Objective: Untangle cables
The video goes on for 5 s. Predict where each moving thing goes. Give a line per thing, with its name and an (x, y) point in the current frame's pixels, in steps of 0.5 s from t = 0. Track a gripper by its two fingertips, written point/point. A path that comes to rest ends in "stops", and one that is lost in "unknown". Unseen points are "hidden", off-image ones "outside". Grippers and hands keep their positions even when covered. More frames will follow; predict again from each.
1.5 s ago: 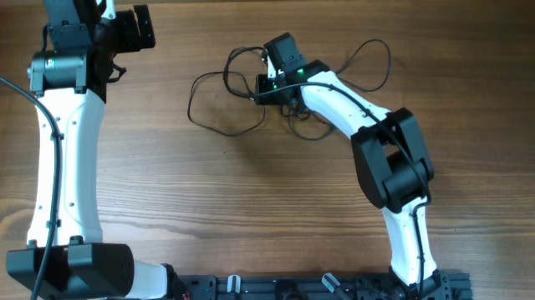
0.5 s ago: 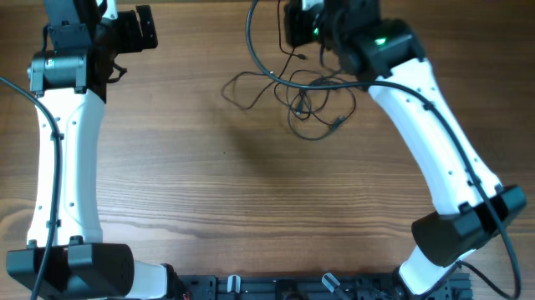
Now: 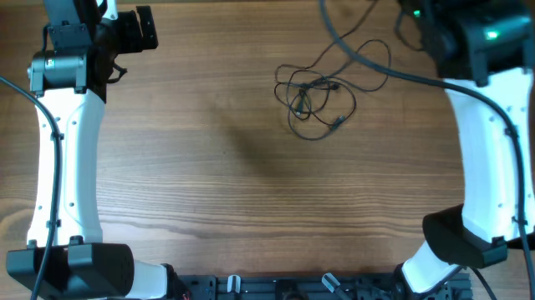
thin black cable: (339, 50) (402, 71) (465, 93) (504, 90) (494, 76) (492, 77) (491, 84) (489, 92) (488, 97) stops
robot's left gripper: (99, 21)/(149, 18) (99, 21)/(150, 19) (99, 21)/(150, 18) (99, 21)/(150, 18) (100, 21)/(151, 18) (103, 21)/(153, 20) (104, 26)/(154, 25) (98, 25)/(150, 24) (97, 27)/(150, 26) (98, 29)/(150, 28) (99, 33)/(151, 31)
robot's right gripper: outside outside outside outside outside outside (532, 36)/(533, 36) (531, 61)/(531, 62) outside (521, 60)/outside outside

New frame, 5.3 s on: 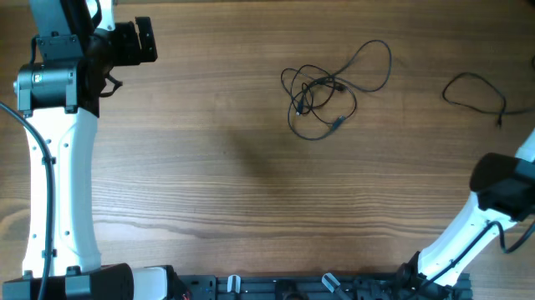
thick black USB cable: (339, 88) (339, 88) (339, 88) (339, 88) (339, 88) (338, 88) (334, 88) (327, 88) (332, 78) (330, 69) (326, 59)
coiled thin black cable: (318, 92) (318, 92) (318, 92) (318, 92) (318, 92) (318, 92) (317, 92) (317, 91) (328, 92) (328, 98) (326, 102)
robot's left gripper: (98, 30)/(150, 29) (107, 29)/(158, 29) (113, 28)/(163, 29) (121, 28)/(170, 32) (124, 27)/(172, 34) (124, 27)/(173, 34) (125, 31)/(173, 37) (126, 33)/(174, 41) (133, 32)/(179, 42) (150, 34)/(193, 46) (195, 45)/(228, 60)
robot's right gripper: outside (395, 14)/(438, 27) (387, 36)/(431, 47) (378, 51)/(419, 59) (360, 53)/(398, 58) (359, 66)/(392, 70) (354, 65)/(354, 65) (337, 38)/(337, 38) (337, 19)/(337, 19) (322, 2)/(322, 2) outside

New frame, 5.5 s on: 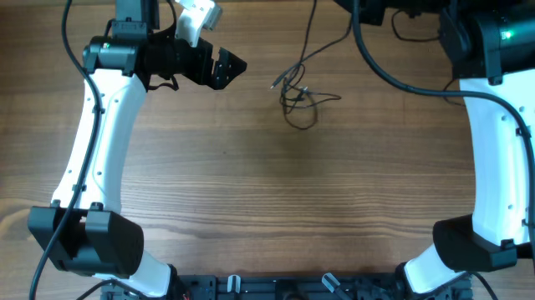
thick black USB cable: (308, 48) (309, 57) (310, 66) (314, 72) (330, 77) (346, 86) (340, 97) (336, 97) stops
coiled thin black cable: (304, 99) (303, 112) (302, 125) (299, 134) (303, 135) (312, 135) stops
robot's left gripper: (215, 49)/(245, 66) (236, 60)/(262, 80) (256, 73)/(279, 94) (256, 78)/(279, 99) (249, 75)/(271, 96) (212, 64)/(238, 80) (213, 66)/(238, 81) (206, 65)/(234, 81) (194, 60)/(227, 78) stops
robot's right gripper: outside outside outside outside outside (339, 50)/(340, 49) (355, 39)/(356, 39) (367, 50)/(371, 51) (351, 50)/(373, 52) (328, 57)/(349, 61) (342, 52)/(362, 58)

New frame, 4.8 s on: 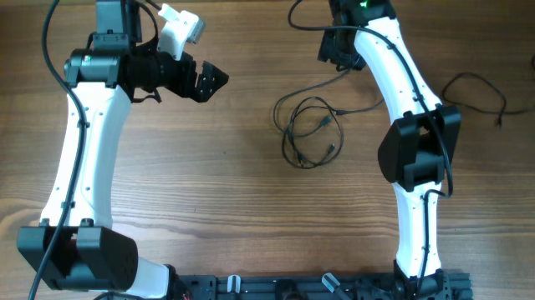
thick black USB cable: (334, 98) (335, 97) (336, 95) (337, 92) (338, 90) (337, 92) (333, 95) (332, 88) (344, 60) (380, 55) (443, 114)
robot's right gripper: (329, 56)/(349, 61) (365, 46)/(385, 52) (365, 42)/(386, 42) (369, 30)/(394, 27) (374, 31)/(399, 27) (366, 43)/(388, 40) (360, 50)/(360, 50) (333, 27)/(333, 27) outside outside outside

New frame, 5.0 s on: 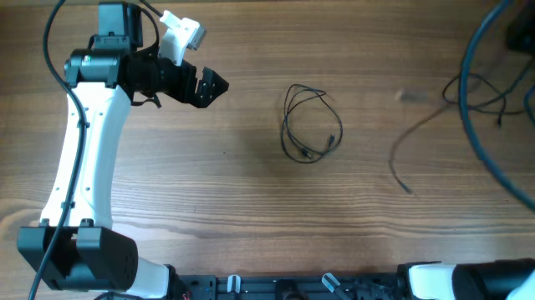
thick black USB cable: (447, 118) (491, 131) (501, 147) (505, 149) stops
robot's left gripper: (194, 69)/(227, 86) (194, 69)/(227, 85) (194, 67)/(227, 84) (198, 67)/(230, 85) (200, 68)/(231, 85) (200, 68)/(231, 85) (199, 68)/(231, 86) (198, 68)/(230, 85) (194, 64)/(228, 82) (160, 58)/(198, 68) (142, 60)/(181, 65)
robot's right gripper: outside outside outside outside outside outside outside outside (451, 7)/(496, 22) (378, 48)/(419, 55) (333, 81)/(370, 88)

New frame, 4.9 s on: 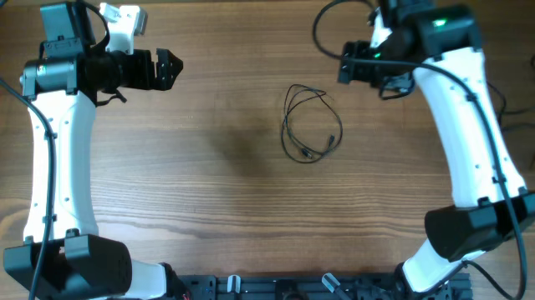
coiled thin black cable: (310, 124) (310, 124) (310, 124) (310, 124) (311, 124) (312, 124) (312, 125) (309, 120) (291, 94) (273, 67) (268, 58)
robot's left gripper: (142, 60)/(181, 65) (143, 61)/(182, 66) (143, 63)/(182, 67) (143, 63)/(182, 67) (143, 64)/(182, 68) (143, 64)/(182, 68) (144, 64)/(183, 68) (145, 64)/(183, 68) (145, 64)/(183, 68) (145, 64)/(184, 68) (163, 62)/(196, 72)
robot's right gripper: (340, 75)/(378, 82) (313, 95)/(347, 104) (295, 98)/(325, 106) (298, 98)/(326, 106) (296, 91)/(324, 100) (310, 91)/(320, 94) (300, 87)/(326, 97) (305, 98)/(318, 103) (282, 84)/(283, 84) (268, 47)/(269, 47) (265, 33)/(265, 33)

